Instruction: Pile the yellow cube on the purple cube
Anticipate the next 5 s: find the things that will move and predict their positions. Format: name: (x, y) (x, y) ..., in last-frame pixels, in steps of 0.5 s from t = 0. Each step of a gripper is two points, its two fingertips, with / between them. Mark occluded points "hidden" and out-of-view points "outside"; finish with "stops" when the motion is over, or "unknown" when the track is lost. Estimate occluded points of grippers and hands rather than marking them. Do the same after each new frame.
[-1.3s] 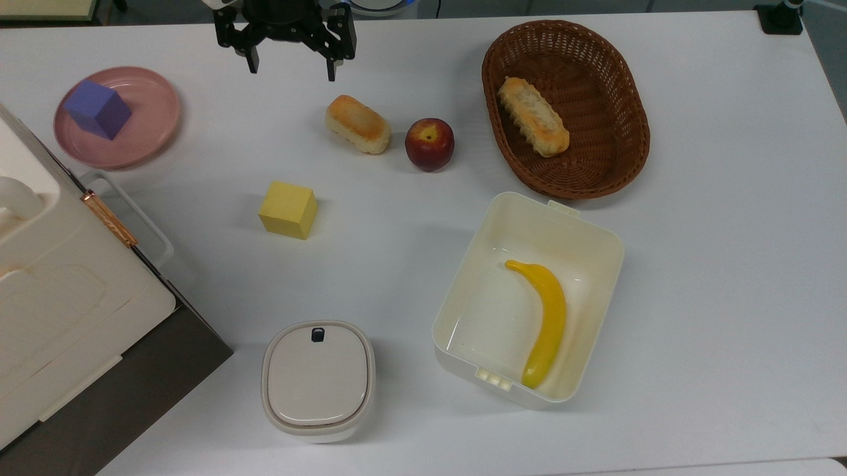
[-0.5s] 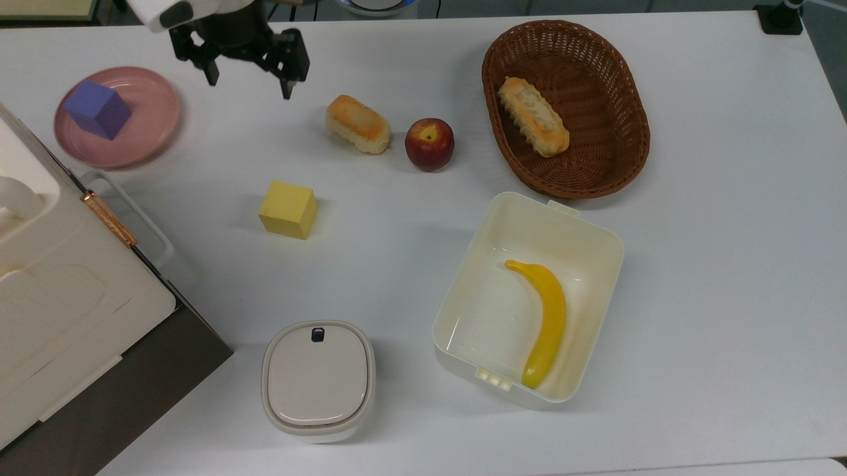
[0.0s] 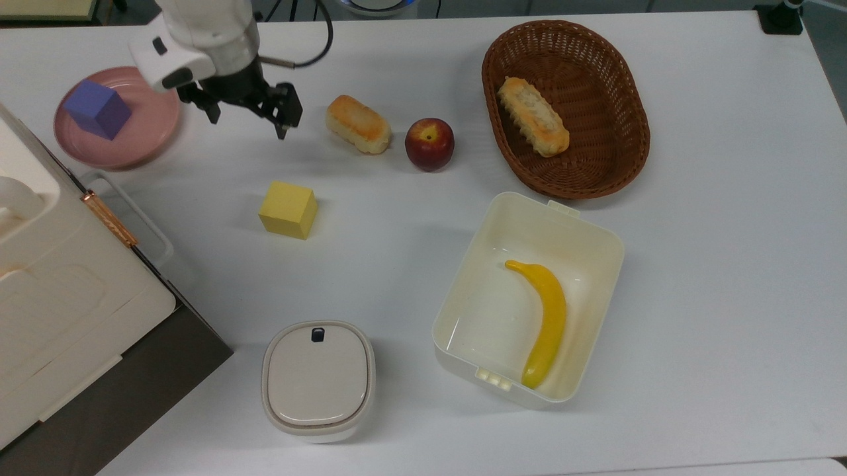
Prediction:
yellow cube: (287, 210) (287, 210) (287, 210) (284, 211) (265, 201) (199, 153) (129, 111) (87, 77) (74, 67) (71, 71) (76, 83)
black two-finger gripper: (214, 123)/(282, 139) (238, 166)/(301, 181) (258, 193)/(318, 207) (261, 204)/(315, 217) (241, 193)/(288, 208) (172, 146)/(224, 162) (98, 104)/(155, 119) (57, 69)/(113, 86) (45, 58)/(99, 76) (42, 60)/(95, 79) (38, 69)/(97, 83)

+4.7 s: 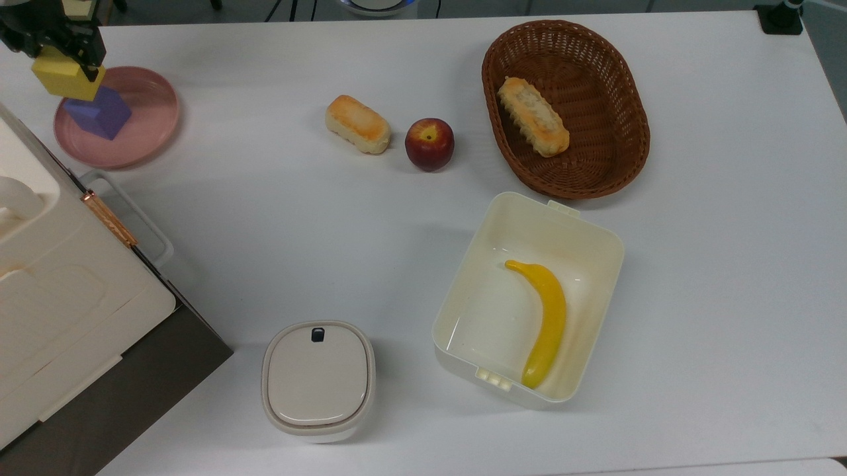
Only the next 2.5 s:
yellow cube: (69, 73) (79, 87) stops
black two-finger gripper: (40, 61)/(93, 81) (37, 73)/(99, 85) (38, 75)/(101, 87) (73, 85)/(141, 99) (186, 87)/(260, 99) (269, 74)/(347, 85)

